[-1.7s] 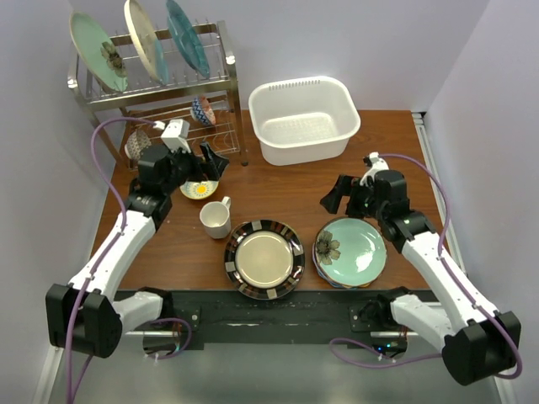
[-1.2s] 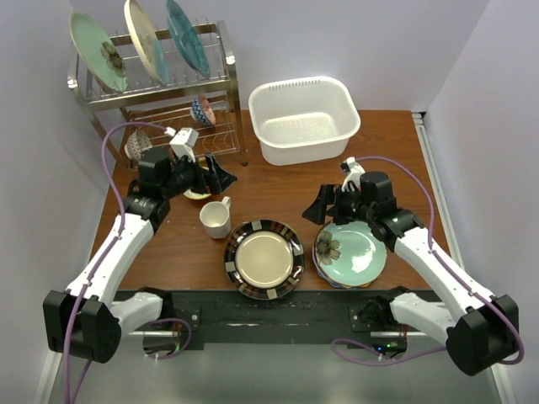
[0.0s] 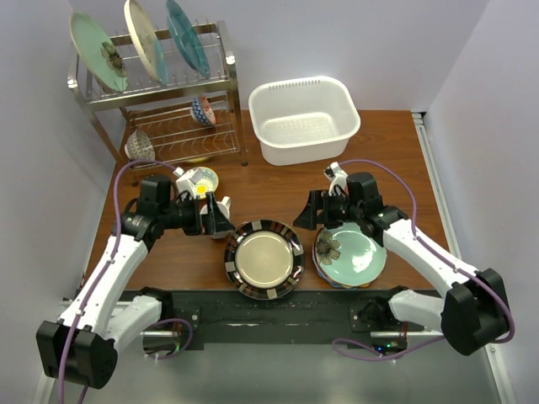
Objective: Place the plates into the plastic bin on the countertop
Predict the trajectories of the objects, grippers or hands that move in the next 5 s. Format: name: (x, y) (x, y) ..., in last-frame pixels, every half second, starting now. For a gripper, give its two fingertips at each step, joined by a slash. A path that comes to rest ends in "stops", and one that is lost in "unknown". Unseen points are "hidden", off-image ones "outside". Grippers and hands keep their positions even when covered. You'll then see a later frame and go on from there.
cream plate with dark striped rim: (264, 259) (264, 259) (264, 259) (265, 259) (270, 256) (269, 249) (269, 246) (270, 241) (271, 232) (273, 227) (273, 226)
robot's left gripper: (215, 228)/(234, 227) (216, 245)/(230, 244) (221, 256)/(230, 255) (232, 260)/(232, 260) (235, 255)/(236, 255) (234, 249)/(235, 249) (236, 244)/(236, 244) (236, 239)/(236, 239) (236, 232)/(236, 232) (238, 228)/(238, 228) (239, 228)/(239, 228)
robot's right gripper: (294, 223)/(312, 221) (290, 232)/(307, 230) (289, 239)/(303, 237) (288, 241)/(300, 239) (288, 241)/(300, 240) (286, 241)/(297, 240) (286, 238)/(295, 238) (285, 237)/(293, 236) (287, 238)/(295, 237) (292, 235)/(302, 233) (292, 230)/(298, 229)

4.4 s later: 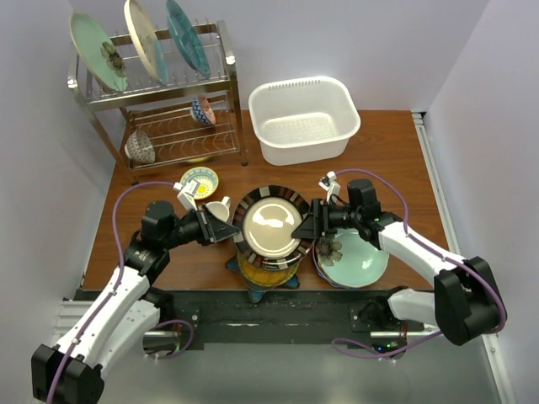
cream plate with dark striped rim: (273, 227) (273, 226) (273, 226) (272, 227) (275, 230) (276, 230) (276, 222) (272, 211) (270, 197) (272, 182) (278, 165)
robot's left gripper: (237, 228)/(238, 228) (239, 228)/(239, 228) (238, 227)/(238, 227) (233, 225)/(239, 224) (217, 208)/(237, 209) (200, 207)/(225, 205) (195, 202)/(223, 201) (196, 204)/(224, 202) (197, 203)/(225, 201) stops
robot's right gripper: (292, 235)/(302, 234) (292, 230)/(299, 229) (295, 229)/(295, 229) (294, 231)/(294, 231) (296, 233)/(296, 233) (298, 235)/(298, 235) (297, 226)/(297, 226) (292, 215)/(293, 215) (289, 200)/(289, 200) (290, 188)/(291, 188) (299, 173)/(299, 174)

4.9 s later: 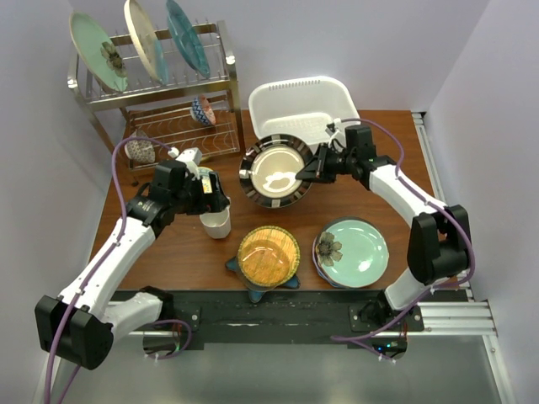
cream plate with dark striped rim: (277, 171) (282, 148) (290, 136) (296, 122) (295, 118) (294, 112) (299, 106) (305, 115) (304, 124) (304, 130) (305, 130)
robot's right gripper: (297, 177)/(298, 178) (302, 156)/(303, 157) (309, 144)/(309, 144) (313, 131)/(314, 132) (312, 125)/(312, 125) (309, 123)/(310, 123) (312, 116)/(312, 116) (321, 118)/(321, 118) (316, 132)/(319, 134) (312, 127)/(321, 133) (314, 131)/(327, 138)

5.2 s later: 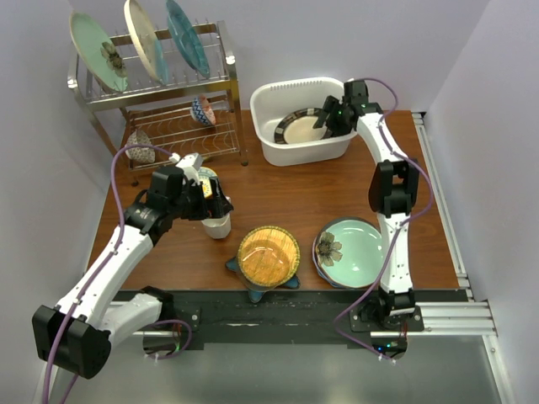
robot's left gripper: (206, 208)/(232, 207) (210, 201)/(235, 200) (226, 134)/(238, 138) (231, 163)/(249, 160) (234, 170)/(252, 166) (234, 171)/(252, 166) (234, 173)/(252, 168) (234, 175)/(252, 170) (231, 179)/(251, 176) (226, 194)/(247, 191) (225, 206)/(246, 203)
robot's right gripper: (316, 127)/(332, 134) (319, 109)/(337, 117) (314, 107)/(333, 114) (314, 96)/(326, 98) (340, 119)/(351, 115) (338, 117)/(349, 115) (341, 120)/(351, 118) (343, 123)/(354, 120) (312, 139)/(331, 141) (296, 170)/(316, 175) (297, 194)/(313, 198)

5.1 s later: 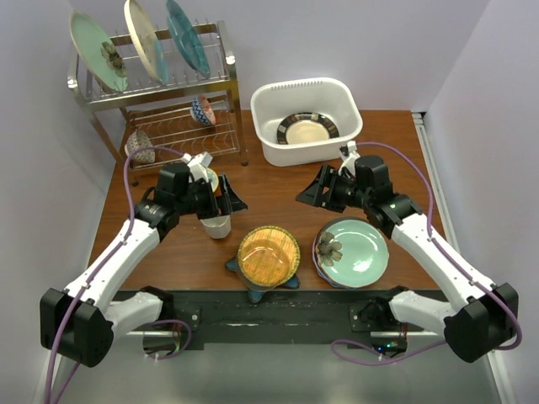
mint green flower plate: (352, 253) (352, 253) (352, 253) (352, 253) (352, 253) (352, 253) (354, 254) (354, 254) (352, 253) (338, 248) (328, 241)
robot's left gripper: (225, 210)/(246, 206) (239, 221)/(259, 221) (260, 219)/(279, 221) (290, 225)/(308, 230) (307, 232)/(323, 236) (317, 239)/(328, 242) (321, 241)/(328, 243) (323, 241)/(323, 241) (321, 238)/(321, 238) (307, 229)/(307, 229) (293, 226)/(293, 226)
robot's right gripper: (297, 198)/(312, 201) (303, 209)/(319, 212) (330, 213)/(350, 216) (360, 220)/(380, 227) (363, 224)/(382, 230) (360, 225)/(379, 230) (355, 226)/(371, 231) (351, 229)/(353, 229) (348, 225)/(351, 226) (345, 221)/(359, 225) (346, 225)/(360, 229)

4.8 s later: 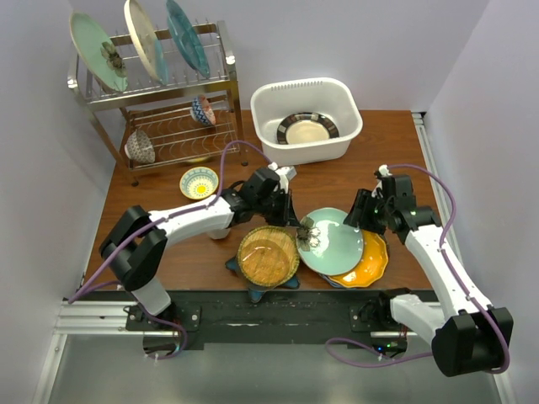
mint green flower plate: (330, 242) (323, 241) (322, 241) (318, 242) (313, 240) (310, 238) (307, 235) (303, 235) stops
robot's left gripper: (298, 224)/(298, 224) (291, 226)/(291, 226) (290, 226)/(290, 226) (286, 227)/(286, 227) (283, 227)/(283, 227) (280, 225)/(280, 225) (278, 219)/(278, 219) (287, 217)/(287, 217) (288, 214)/(288, 214) (277, 208)/(296, 211) (266, 198)/(290, 202)
robot's right gripper: (345, 222)/(359, 226) (346, 229)/(359, 233) (338, 239)/(351, 244) (332, 242)/(342, 247) (330, 237)/(337, 242) (328, 234)/(333, 239) (326, 235)/(330, 238) (325, 239)/(326, 240) stops

